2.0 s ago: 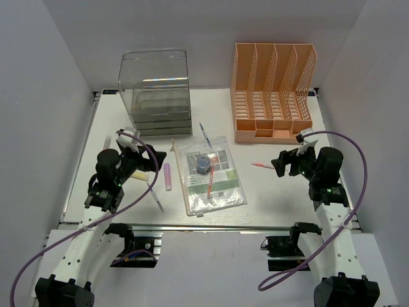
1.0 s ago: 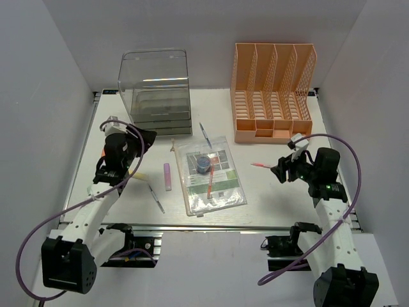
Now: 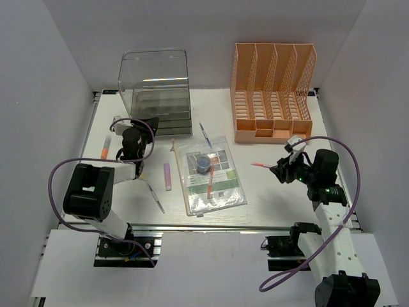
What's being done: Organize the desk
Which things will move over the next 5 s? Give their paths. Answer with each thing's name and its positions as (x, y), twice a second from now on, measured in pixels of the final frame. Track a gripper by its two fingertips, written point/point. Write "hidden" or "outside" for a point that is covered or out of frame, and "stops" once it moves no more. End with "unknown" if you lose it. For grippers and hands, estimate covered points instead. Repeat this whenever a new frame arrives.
robot's left gripper: (154, 124)/(157, 118) (154, 116)/(156, 110) (155, 114)/(156, 112) (156, 113)/(156, 112) (155, 109)/(155, 108) (153, 103)/(153, 102) stops
robot's right gripper: (270, 167)/(277, 162) (270, 167)/(276, 162) (270, 167)/(276, 162) (270, 167)/(276, 162) (269, 168)/(276, 162) (254, 181)/(262, 165) (225, 174)/(230, 158) (199, 162)/(206, 147) (199, 167)/(207, 153) (200, 166)/(206, 156) (199, 165)/(203, 153)

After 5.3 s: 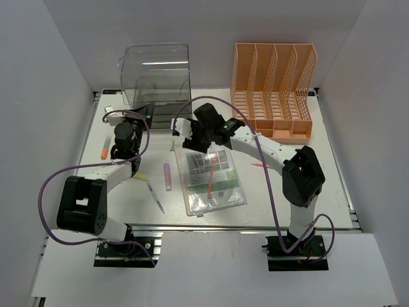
small round blue jar: hidden hidden hidden (174, 113) (172, 104) (176, 99) (179, 94) (178, 91) stops
robot's left gripper: (153, 104)/(153, 103) (154, 102)/(154, 101) (154, 100)/(155, 99) (154, 99)/(154, 99) (155, 99)/(155, 99) (155, 99)/(155, 98) (155, 99)/(155, 98) (155, 99)/(155, 98) (155, 99)/(155, 98) (155, 102)/(155, 101) (156, 117)/(157, 115)
robot's right gripper: (194, 148)/(196, 134) (190, 135)/(187, 121) (183, 125)/(179, 114) (177, 121)/(172, 113) (175, 109)/(169, 103) (178, 101)/(172, 95) (182, 98)/(176, 91) (184, 99)/(176, 90) (185, 108)/(180, 103) (193, 126)/(193, 125) (211, 133)/(215, 117)

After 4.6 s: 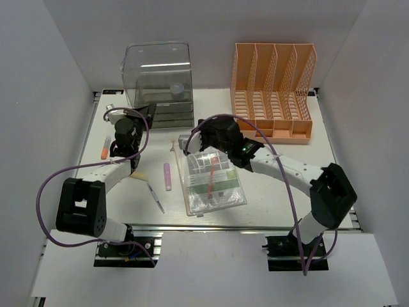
robot's left gripper: (155, 105)/(155, 104) (157, 125)/(158, 115) (163, 130)/(163, 127) (162, 116)/(162, 113) (162, 120)/(163, 115) (163, 117)/(164, 115) (163, 115)/(163, 115) (162, 125)/(162, 125) (161, 131)/(163, 120) (156, 139)/(161, 136) (152, 175)/(167, 171)
robot's right gripper: (199, 124)/(199, 121) (218, 130)/(224, 115) (225, 143)/(227, 140) (223, 150)/(226, 144) (225, 151)/(228, 145) (226, 151)/(229, 145) (227, 152)/(229, 146) (227, 153)/(230, 145) (227, 154)/(230, 144) (228, 156)/(235, 143) (231, 151)/(238, 142)

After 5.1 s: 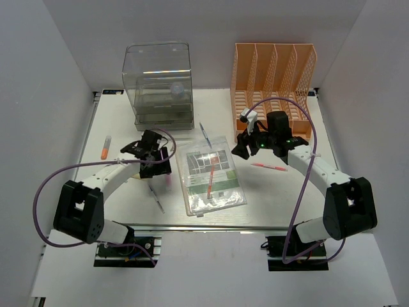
pink highlighter: (167, 177) (167, 177) (166, 177) (164, 177) (168, 136) (171, 118) (171, 117) (168, 114) (170, 122) stops
robot's left gripper: (152, 176)/(168, 173) (155, 176)/(171, 175) (157, 177)/(171, 176) (162, 173)/(167, 173) (164, 134)/(167, 130) (169, 118)/(169, 114) (168, 120)/(168, 115) (167, 118)/(166, 110) (167, 115)/(167, 115) (131, 153)/(135, 134) (135, 177)/(140, 160)

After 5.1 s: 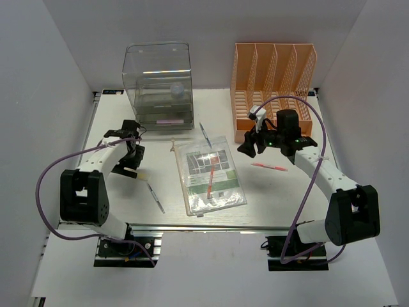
yellow highlighter: (136, 175) (136, 175) (136, 172) (148, 142) (161, 123) (170, 113) (175, 107) hidden (171, 112) stops
robot's left gripper: (135, 177)/(140, 160) (136, 182)/(140, 171) (138, 176)/(140, 172) (152, 127)/(156, 124) (157, 128)/(161, 131) (165, 117)/(168, 121) (166, 110)/(168, 114) (162, 104)/(167, 113) (156, 105)/(162, 109) (127, 159)/(146, 150) (100, 186)/(116, 171)
robot's right gripper: (237, 149)/(245, 139) (238, 148)/(245, 139) (238, 148)/(245, 139) (240, 145)/(240, 145) (240, 146)/(240, 146) (240, 146)/(240, 146) (240, 146)/(241, 146) (241, 146)/(241, 145) (236, 155)/(242, 143) (204, 177)/(205, 160) (186, 164)/(186, 164)

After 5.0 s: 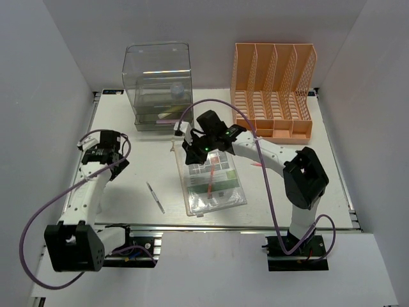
pale green highlighter: (94, 200) hidden hidden (98, 194) (115, 176) (135, 148) (150, 126) (153, 106) (158, 115) (162, 126) (162, 126)
robot's left gripper: (102, 184)/(118, 170) (87, 193)/(101, 179) (84, 200)/(99, 187) (91, 197)/(100, 187) (103, 187)/(106, 183) (128, 155)/(132, 151) (145, 128)/(147, 124) (147, 108)/(147, 103) (152, 117)/(152, 112) (153, 119)/(153, 106) (120, 104)/(124, 100)
robot's right gripper: (186, 163)/(186, 163) (201, 149)/(204, 143) (208, 143)/(212, 137) (212, 142)/(215, 136) (214, 141)/(217, 135) (215, 141)/(215, 141) (215, 142)/(215, 142) (215, 142)/(215, 142) (217, 141)/(217, 141) stops

